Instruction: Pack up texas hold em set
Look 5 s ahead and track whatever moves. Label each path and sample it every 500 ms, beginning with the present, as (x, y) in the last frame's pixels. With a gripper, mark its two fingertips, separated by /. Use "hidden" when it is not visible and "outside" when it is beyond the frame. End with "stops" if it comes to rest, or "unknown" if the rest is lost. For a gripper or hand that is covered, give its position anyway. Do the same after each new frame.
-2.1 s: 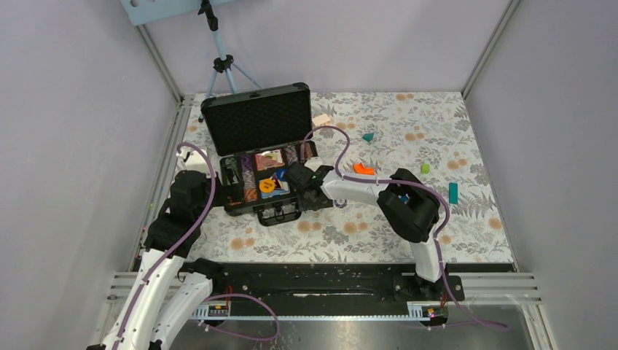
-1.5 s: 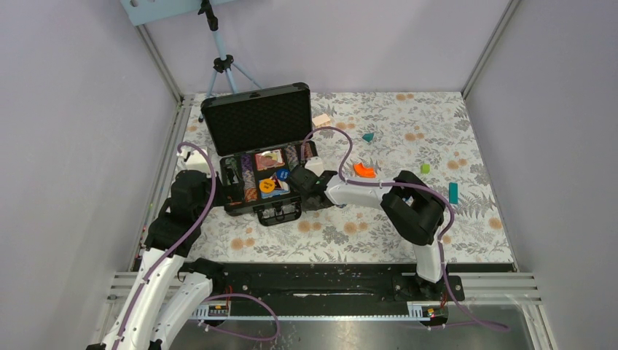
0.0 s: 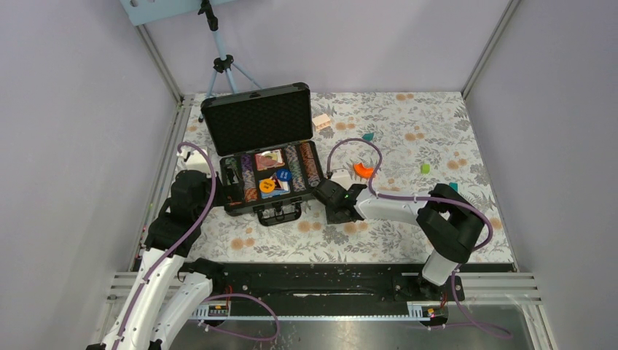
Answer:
robot's right gripper: (334, 217)/(345, 216) (328, 207)/(340, 206) (334, 202)/(345, 200) (329, 203)/(348, 202) (326, 208)/(344, 208) (325, 209)/(341, 209) (325, 208)/(339, 209) (326, 209)/(337, 209) (326, 204)/(336, 204) (333, 197)/(344, 197) (336, 201)/(346, 200)

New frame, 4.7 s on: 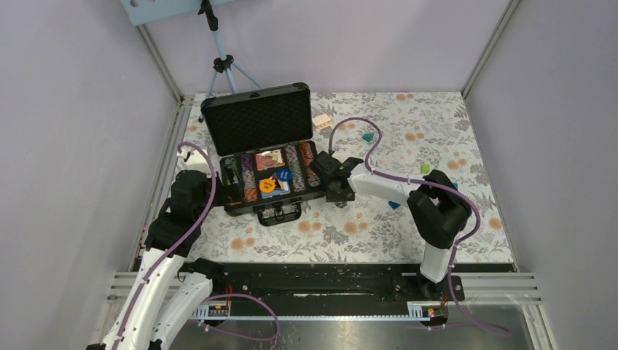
robot's left gripper: (214, 185)/(243, 181) (214, 185)/(243, 181) (214, 185)/(243, 181) (214, 185)/(243, 181) (214, 185)/(243, 181) (214, 185)/(243, 181) (214, 185)/(243, 182) (218, 186)/(247, 181) (246, 184)/(268, 175) (262, 188)/(279, 176) (266, 190)/(284, 181)
robot's right gripper: (335, 198)/(345, 198) (336, 201)/(347, 200) (333, 202)/(351, 200) (333, 201)/(347, 200) (333, 201)/(347, 200) (335, 202)/(347, 201) (338, 202)/(350, 201) (339, 194)/(350, 192) (351, 195)/(362, 191) (357, 202)/(368, 196) (355, 201)/(367, 196)

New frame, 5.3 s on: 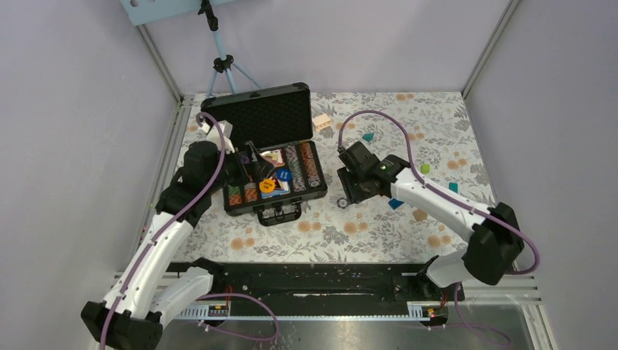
robot's left gripper: (248, 169)/(272, 165) (250, 173)/(275, 170) (260, 176)/(281, 171) (274, 194)/(288, 182) (302, 210)/(311, 199) (326, 217)/(333, 204) (336, 218)/(341, 208) (343, 219)/(346, 213) (345, 218)/(346, 216) (347, 217)/(347, 217) (340, 210)/(340, 210)
robot's right gripper: (350, 198)/(361, 194) (347, 191)/(358, 187) (347, 196)/(358, 191) (337, 212)/(348, 204) (342, 226)/(351, 216) (342, 227)/(350, 215) (341, 227)/(348, 215) (341, 225)/(349, 213) (341, 225)/(349, 213) (341, 226)/(349, 213) (339, 204)/(361, 188)

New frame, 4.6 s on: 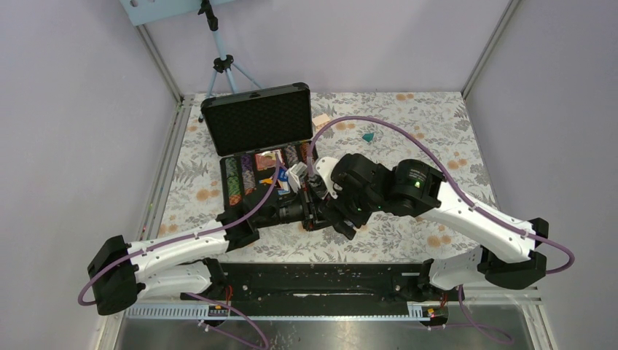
blue and white poker chip: hidden (334, 208) (326, 205) (324, 209) (325, 214) (324, 214) (329, 198) (324, 173) (318, 162) (318, 170) (316, 177)
robot's left gripper: (347, 218)/(347, 217) (332, 205)/(332, 205) (322, 201)/(322, 202) (322, 206)/(322, 207) (325, 212)/(325, 213) (325, 213)/(325, 214) (304, 197)/(308, 210) (252, 182)/(273, 183) (242, 188)/(267, 190) (233, 189)/(259, 189) (230, 189)/(257, 189)
robot's right gripper: (336, 229)/(350, 206) (342, 203)/(359, 193) (332, 211)/(339, 206) (329, 210)/(333, 206) (326, 213)/(329, 210) (325, 213)/(325, 213) (332, 199)/(332, 199) (321, 175)/(321, 175) (317, 165)/(317, 165) (317, 167)/(317, 167) (319, 178)/(319, 178)

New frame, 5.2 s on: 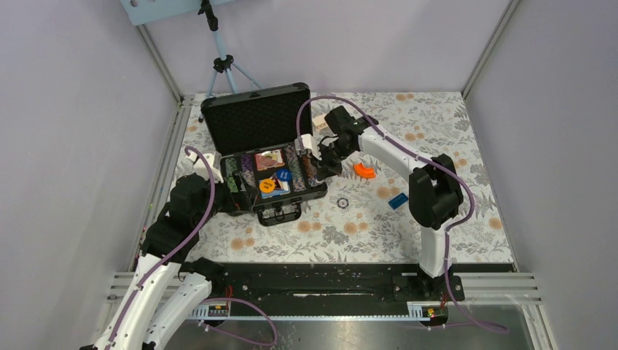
robot's right gripper: (318, 179)/(318, 179) (316, 178)/(316, 178) (318, 179)/(318, 179) (317, 181)/(316, 180) (317, 182)/(316, 179) (312, 177)/(312, 174) (320, 166)/(324, 162) (342, 170)/(368, 165) (340, 193)/(364, 192) (334, 199)/(354, 199) (335, 202)/(351, 202)

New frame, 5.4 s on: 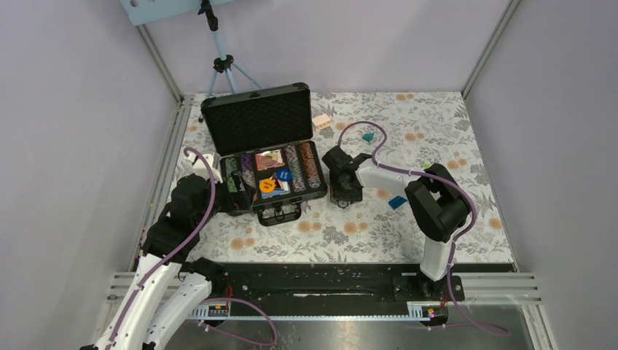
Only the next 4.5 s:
robot's left gripper: (227, 189)/(255, 188) (227, 189)/(254, 188) (227, 189)/(254, 188) (228, 189)/(255, 189) (234, 189)/(261, 188) (234, 189)/(260, 188) (235, 189)/(261, 188) (246, 189)/(270, 186) (275, 193)/(291, 184) (307, 196)/(319, 188)

